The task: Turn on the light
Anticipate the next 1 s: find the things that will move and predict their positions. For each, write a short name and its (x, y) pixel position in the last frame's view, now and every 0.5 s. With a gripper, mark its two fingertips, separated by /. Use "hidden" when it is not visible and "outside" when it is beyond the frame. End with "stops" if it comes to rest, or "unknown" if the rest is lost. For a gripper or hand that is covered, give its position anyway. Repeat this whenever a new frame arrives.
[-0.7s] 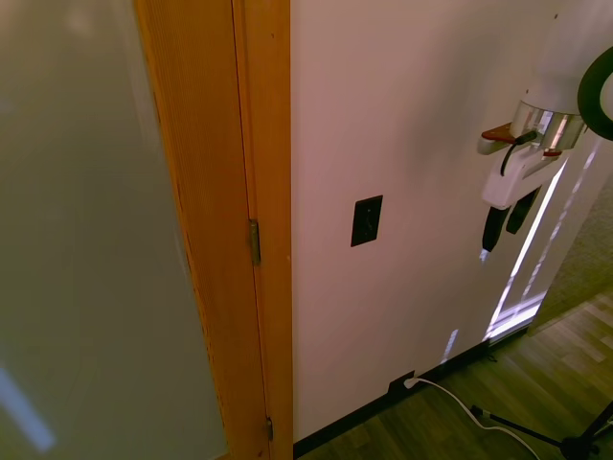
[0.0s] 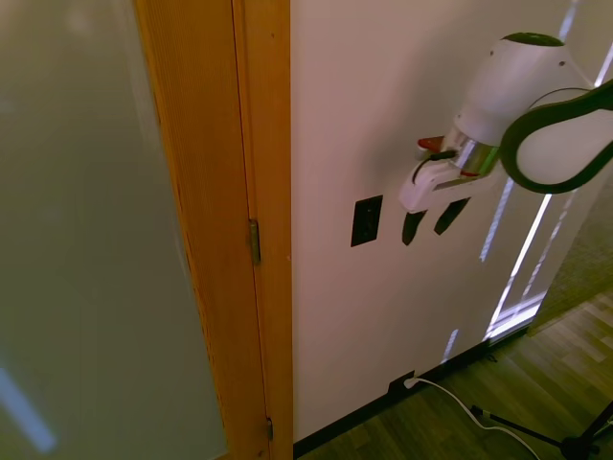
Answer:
robot gripper with black fingers: (406, 244)/(438, 234) (372, 239)/(406, 229) (360, 241)/(394, 231)

